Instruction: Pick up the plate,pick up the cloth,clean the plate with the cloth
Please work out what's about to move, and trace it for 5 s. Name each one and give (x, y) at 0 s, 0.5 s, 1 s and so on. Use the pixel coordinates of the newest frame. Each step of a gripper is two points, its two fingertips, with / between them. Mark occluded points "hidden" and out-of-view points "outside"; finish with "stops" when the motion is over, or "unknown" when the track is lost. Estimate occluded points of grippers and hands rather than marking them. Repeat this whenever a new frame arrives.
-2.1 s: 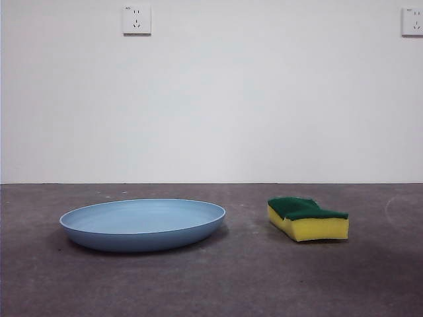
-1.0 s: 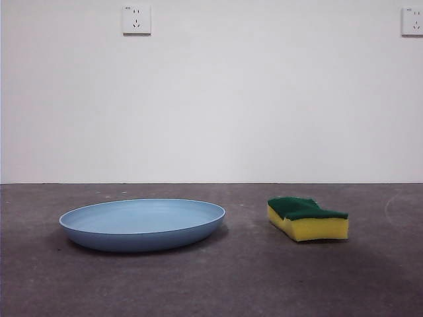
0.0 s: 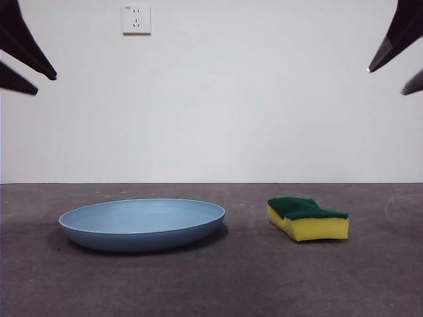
blue plate: (142, 225) (142, 225) (142, 225) (142, 217) (135, 155) (119, 94) (112, 100) (109, 110) (184, 107) (206, 100) (205, 105)
green and yellow sponge: (307, 219) (307, 219) (307, 219) (307, 219) (307, 219) (307, 219) (302, 204) (286, 165) (220, 73) (199, 110) (228, 104)
left gripper: (36, 92)/(56, 77) (41, 145)/(77, 132) (59, 217)/(91, 211) (76, 215)/(88, 213) (71, 140)/(79, 140) (55, 81)/(62, 80) (48, 83)/(55, 82) (47, 90)/(54, 89) (116, 93)/(122, 93) (136, 82)/(142, 81) (130, 84)/(137, 83)
right gripper: (369, 70)/(403, 93) (358, 64)/(414, 102) (358, 64)/(414, 102) (353, 61)/(409, 99) (310, 95)/(364, 120) (274, 183)/(324, 185) (283, 203)/(318, 199) (287, 159)/(296, 159) (222, 64)/(231, 66) (206, 100)/(216, 101) (226, 99)/(236, 99)

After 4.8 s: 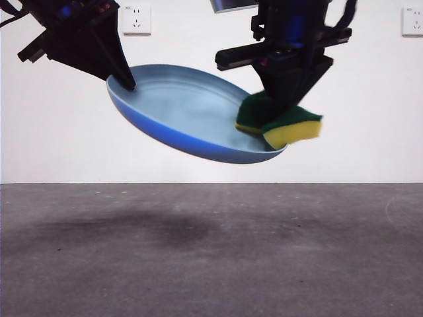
blue plate: (197, 114) (213, 94) (198, 113) (167, 175) (144, 218) (139, 224) stops
green and yellow sponge: (277, 120) (173, 86) (275, 116) hidden hidden (310, 24) (301, 131) (305, 209) (311, 218) stops
left gripper: (126, 89)/(133, 89) (135, 78)/(141, 77) (127, 90)/(133, 90) (102, 156)/(110, 156) (76, 211)/(88, 211) (63, 190)/(103, 192) (49, 111)/(107, 105) (38, 74)/(96, 62) (38, 69)/(85, 62) (55, 34)/(73, 32) (45, 32)/(51, 31)
right gripper: (274, 116)/(282, 114) (172, 80)/(182, 82) (271, 112)/(280, 110) outside outside (305, 17)/(315, 17) (298, 125)/(307, 124) (278, 207)/(320, 203) (284, 174)/(329, 173) (319, 60)/(334, 61) (382, 5)/(386, 6)

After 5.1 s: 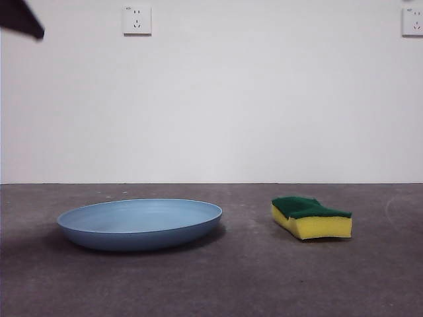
left gripper: (38, 38)/(43, 36) (34, 38)/(38, 35) (17, 31)/(21, 28) outside outside outside outside outside outside outside outside
right gripper: (403, 0)/(407, 1) (410, 20)/(413, 24) (409, 20)/(413, 24) (409, 20)/(412, 24) (409, 20)/(412, 24) (409, 20)/(412, 24) (409, 20)/(412, 24) (410, 19)/(413, 23) (420, 3)/(422, 5) outside outside

